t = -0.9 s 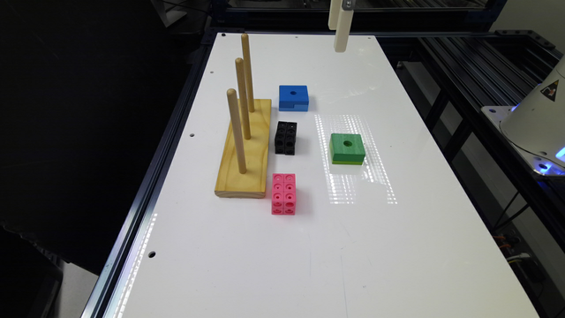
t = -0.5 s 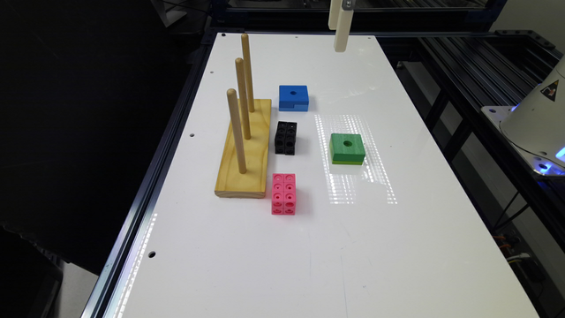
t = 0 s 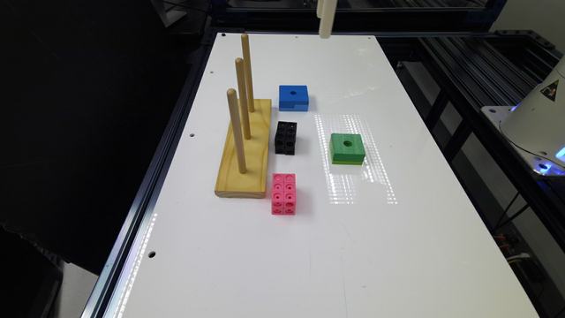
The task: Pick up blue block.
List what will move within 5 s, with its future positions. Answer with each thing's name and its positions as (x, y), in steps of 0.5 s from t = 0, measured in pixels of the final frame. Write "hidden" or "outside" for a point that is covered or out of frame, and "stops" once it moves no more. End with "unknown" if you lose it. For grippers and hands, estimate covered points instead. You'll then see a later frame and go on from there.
gripper: (321, 29) (303, 28) (306, 21) (307, 26) (302, 49) (299, 65) (298, 68) (297, 83) (297, 95) (291, 97) (290, 104)

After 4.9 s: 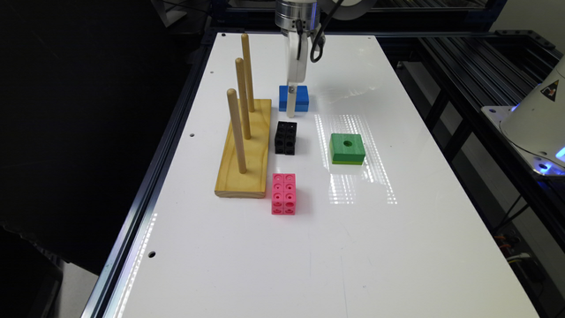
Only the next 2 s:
blue block: (294, 98) (294, 100) (294, 99) (295, 84) (295, 69)
gripper: (291, 104) (290, 104) (290, 104) (290, 97) (290, 78)

